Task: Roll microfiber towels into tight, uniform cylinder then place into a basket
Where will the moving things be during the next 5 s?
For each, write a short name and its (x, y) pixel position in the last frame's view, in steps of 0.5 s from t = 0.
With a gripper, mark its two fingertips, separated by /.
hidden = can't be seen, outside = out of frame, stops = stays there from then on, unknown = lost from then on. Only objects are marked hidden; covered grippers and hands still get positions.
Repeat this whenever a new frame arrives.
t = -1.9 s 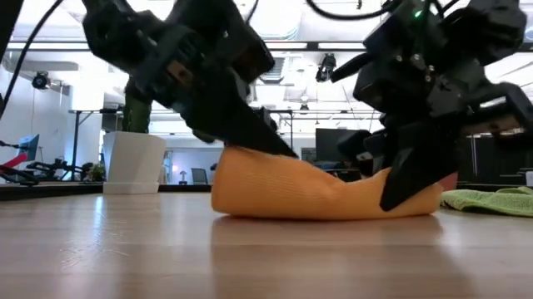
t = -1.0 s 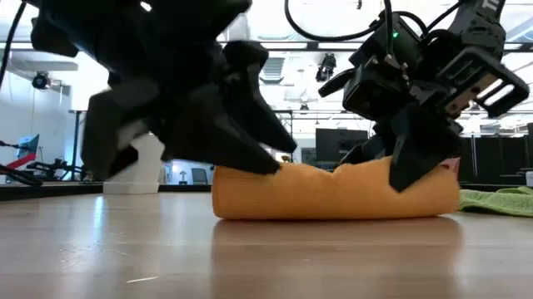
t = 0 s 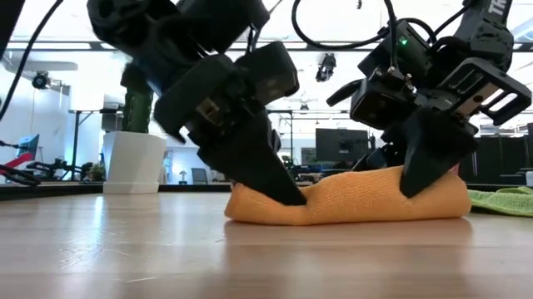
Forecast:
orange microfiber towel: (350, 197) (349, 194) (345, 190) (340, 186) (335, 186) (324, 188) (321, 189) (321, 191) (321, 194) (338, 161) (356, 129)
robot's left gripper: (301, 209)/(301, 209) (302, 204)/(302, 203) (303, 170)/(303, 169) (305, 171)/(305, 171) (306, 169)/(306, 168) (304, 172)/(304, 172) (302, 179)/(302, 179) (299, 181)/(299, 181) (283, 196)/(280, 187) (253, 172)/(248, 170) (260, 92)/(258, 89)
robot's right gripper: (409, 204)/(391, 215) (446, 164)/(403, 186) (451, 109)/(401, 94) (413, 189)/(371, 158) (374, 206)/(341, 170) (351, 195)/(321, 147) (358, 224)/(323, 169) (338, 242)/(311, 214) (334, 238)/(331, 237) (365, 234)/(361, 235) (346, 161)/(345, 161)

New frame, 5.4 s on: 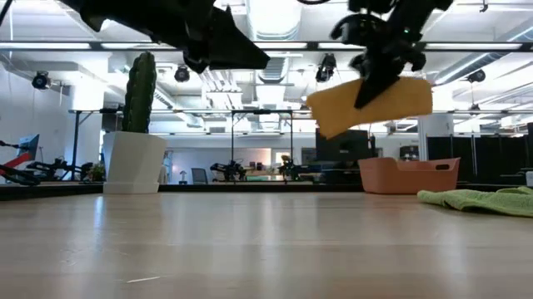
orange microfiber towel: (370, 104) (386, 124) (403, 144) (393, 149) (365, 145) (337, 141) (341, 142) (348, 124) (370, 101) (378, 99) (383, 103)
salmon plastic basket: (409, 176) (409, 176) (409, 176) (389, 176) (356, 176) (323, 175) (316, 175) stops
robot's left gripper: (265, 61)/(267, 58) (269, 85)/(271, 85) (262, 72)/(263, 72) (230, 50)/(230, 50) (225, 54)/(224, 54) (223, 69)/(223, 69) (253, 44)/(255, 42) (286, 101)/(286, 104) (297, 126)/(293, 128) (311, 144)/(308, 146) (313, 132)/(309, 134)
robot's right gripper: (356, 109)/(355, 109) (385, 114)/(385, 114) (395, 159)/(394, 159) (367, 171)/(367, 170) (321, 159)/(320, 159) (319, 138)/(318, 138) (329, 148)/(328, 147) (335, 128)/(335, 128) (356, 98)/(356, 98) (362, 112)/(362, 112) (364, 102)/(364, 102)

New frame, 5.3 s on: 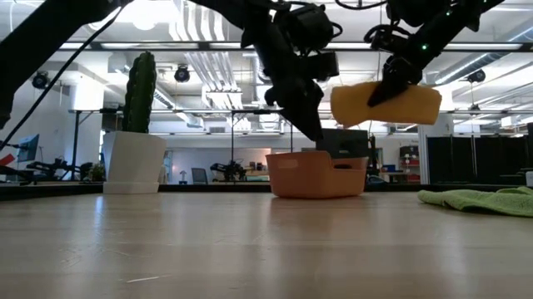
orange microfiber towel: (386, 105) (387, 106) (389, 108) (387, 106) (387, 98) (382, 81) (366, 62) (342, 85) (313, 137) (320, 146) (331, 159)
salmon plastic basket: (316, 175) (316, 175) (316, 175) (306, 172) (302, 171) (310, 172) (315, 174) (317, 175) stops
robot's left gripper: (317, 135)/(314, 136) (322, 138)/(323, 138) (316, 159)/(316, 160) (290, 165)/(289, 165) (251, 144)/(251, 144) (255, 157)/(255, 157) (263, 101)/(240, 102) (230, 55)/(225, 52) (234, 80)/(232, 80) (234, 93)/(232, 93) (243, 73)/(241, 72)
robot's right gripper: (368, 106)/(368, 106) (369, 108)/(369, 108) (370, 109)/(370, 109) (371, 110)/(371, 110) (368, 99)/(368, 100) (371, 86)/(370, 86) (361, 76)/(361, 76) (317, 89)/(317, 88) (300, 141)/(299, 140) (310, 159)/(308, 158) (321, 177)/(319, 177)

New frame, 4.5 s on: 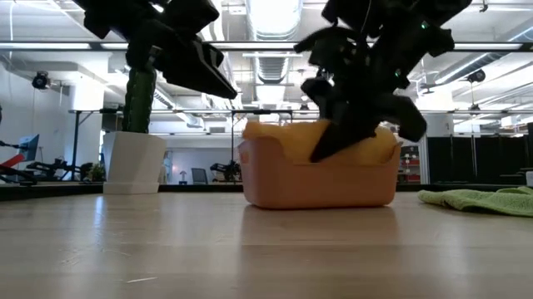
orange microfiber towel: (320, 146) (331, 159) (333, 160) (334, 161) (335, 162) (335, 162) (335, 164) (335, 167) (340, 169) (344, 169) (345, 168)
salmon plastic basket: (319, 175) (321, 174) (323, 174) (324, 174) (325, 174) (325, 174) (325, 174) (325, 174) (332, 174) (336, 174) (337, 172)
robot's left gripper: (234, 93)/(232, 93) (243, 73)/(241, 72) (281, 98)/(280, 97) (287, 114)/(285, 112) (287, 105)/(285, 104) (282, 94)/(280, 93) (284, 93)/(282, 93) (281, 98)/(280, 97) (281, 97)/(279, 96) (280, 91)/(278, 91) (226, 53)/(225, 52)
robot's right gripper: (310, 159)/(308, 158) (321, 177)/(319, 177) (323, 177)/(316, 176) (325, 173)/(313, 172) (337, 145)/(321, 149) (360, 130)/(347, 130) (354, 141)/(354, 141) (355, 152)/(355, 152) (373, 175)/(373, 175) (353, 136)/(353, 136) (291, 139)/(290, 139)

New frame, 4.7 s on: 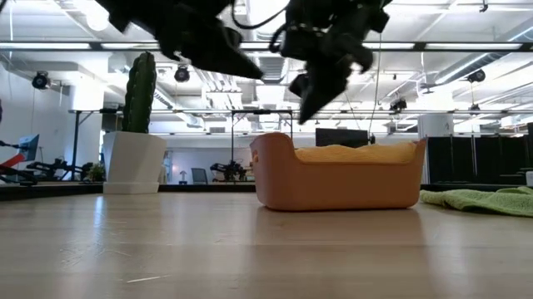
orange microfiber towel: (344, 169) (345, 167) (347, 164) (348, 162) (351, 168) (354, 175) (356, 176) (359, 176) (363, 176) (357, 176) (343, 175)
salmon plastic basket: (336, 174) (338, 170) (339, 167) (341, 164) (344, 168) (347, 172) (349, 173) (353, 173) (357, 173) (351, 173) (338, 173)
robot's left gripper: (262, 72)/(261, 72) (221, 51)/(220, 50) (218, 50)/(217, 49) (218, 51)/(217, 49) (217, 51)/(217, 50) (217, 51)/(217, 50) (217, 51)/(217, 50) (217, 51)/(217, 50) (216, 52)/(216, 50) (221, 34)/(220, 32) (222, 31)/(221, 28)
robot's right gripper: (301, 123)/(301, 123) (289, 152)/(288, 152) (277, 170)/(277, 170) (280, 179)/(280, 179) (279, 174)/(279, 174) (350, 173)/(350, 173) (387, 176)/(387, 176) (405, 179)/(405, 179) (373, 146)/(373, 146) (386, 84)/(386, 84) (409, 202)/(409, 202)

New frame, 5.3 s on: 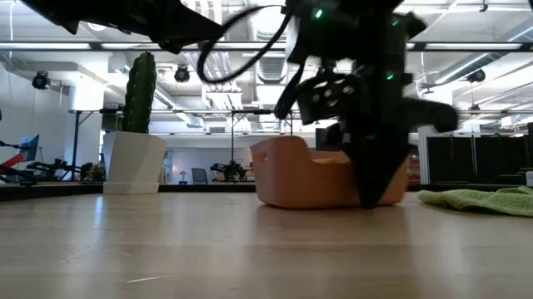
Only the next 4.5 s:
orange microfiber towel: (335, 175) (309, 176) (289, 177) (289, 176) (291, 177) stops
salmon plastic basket: (331, 174) (307, 175) (288, 175) (289, 172) (291, 174) stops
robot's left gripper: (222, 31)/(221, 29) (221, 35)/(220, 33) (222, 36)/(221, 34) (247, 44)/(247, 44) (273, 32)/(274, 31) (336, 22)/(333, 20) outside outside outside outside
robot's right gripper: (367, 207)/(367, 207) (299, 195)/(299, 195) (276, 182)/(276, 182) (290, 194)/(290, 194) (319, 126)/(319, 126) (394, 98)/(394, 98) (451, 130)/(451, 130) (475, 136)/(475, 136) (482, 141)/(482, 141) (483, 160)/(483, 160)

